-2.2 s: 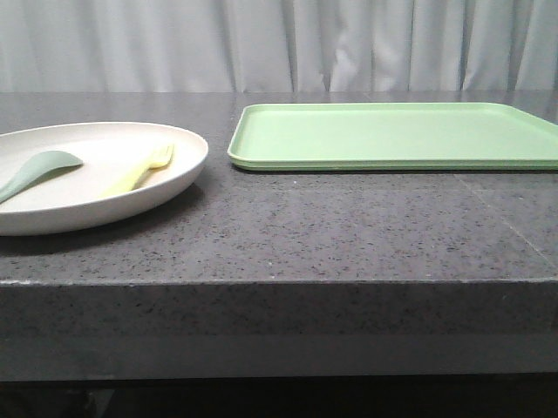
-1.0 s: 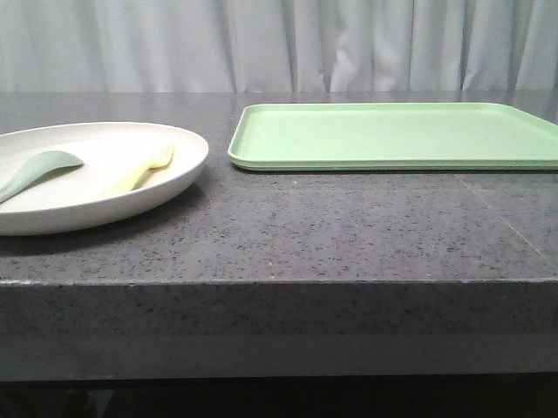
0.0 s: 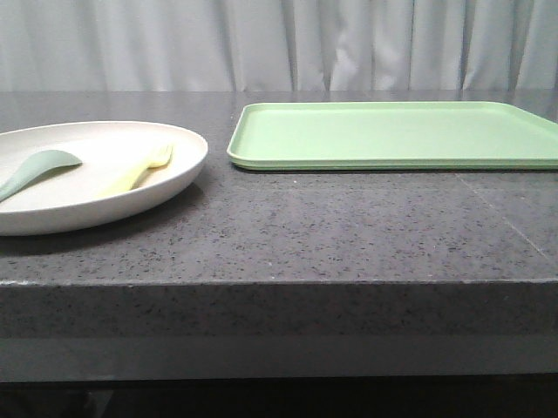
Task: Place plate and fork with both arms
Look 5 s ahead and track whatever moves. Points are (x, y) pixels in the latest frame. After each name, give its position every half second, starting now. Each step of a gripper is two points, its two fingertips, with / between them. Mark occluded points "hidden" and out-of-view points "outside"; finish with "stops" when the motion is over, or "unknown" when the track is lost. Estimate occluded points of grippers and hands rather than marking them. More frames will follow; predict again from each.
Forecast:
cream round plate: (75, 178) (75, 178) (75, 178) (75, 178) (75, 178) (75, 178) (75, 178) (75, 173) (81, 127) (184, 86) (347, 85)
yellow plastic fork: (138, 172) (138, 172) (138, 172) (138, 172) (138, 172) (138, 172) (138, 172) (138, 172) (147, 132) (247, 93) (399, 91)
grey-green spoon: (33, 174) (33, 174) (33, 174) (33, 174) (33, 174) (33, 174) (33, 174) (32, 168) (39, 121) (142, 83) (305, 85)
robot's left gripper: outside outside outside outside outside outside outside outside outside (40, 52)/(42, 51) (252, 67)/(254, 66)

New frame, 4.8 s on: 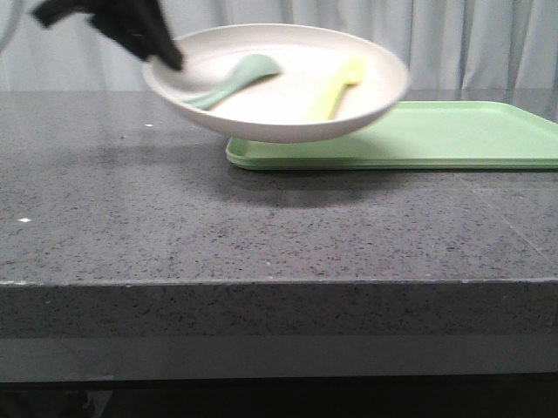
cream round plate: (276, 83) (388, 85) (393, 82) (399, 86) (390, 113) (388, 121) stops
yellow plastic fork: (336, 90) (434, 90) (435, 84) (439, 89) (430, 114) (429, 122) stops
grey-green spoon: (235, 81) (346, 87) (356, 86) (362, 90) (357, 112) (357, 118) stops
robot's left gripper: (165, 61)/(167, 60) (281, 79)/(283, 78) (291, 81)/(293, 80) (295, 82)/(297, 80) (288, 86)/(308, 74) (291, 12)/(302, 6) (218, 9)/(218, 9) outside outside outside outside
robot's right gripper: outside outside outside outside outside outside outside outside outside outside (418, 61)/(457, 71)

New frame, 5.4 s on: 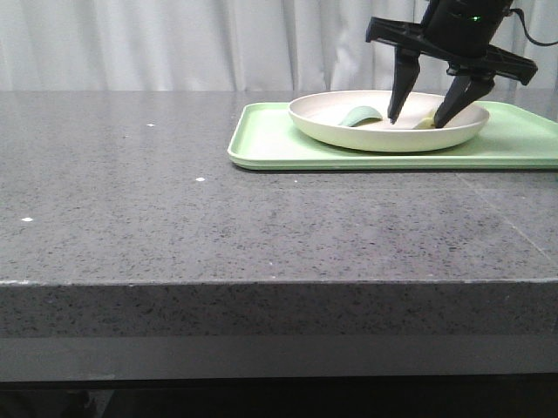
yellow plastic fork: (430, 122) (430, 122) (418, 123) (423, 84) (485, 83) (528, 110) (528, 127) (526, 133) stops
robot's right gripper: (401, 107)/(439, 117) (405, 107)/(441, 117) (415, 119)/(430, 123) (417, 107)/(426, 109) (506, 62)/(516, 62) (537, 107)/(547, 106) (529, 122)/(551, 119) outside outside outside outside

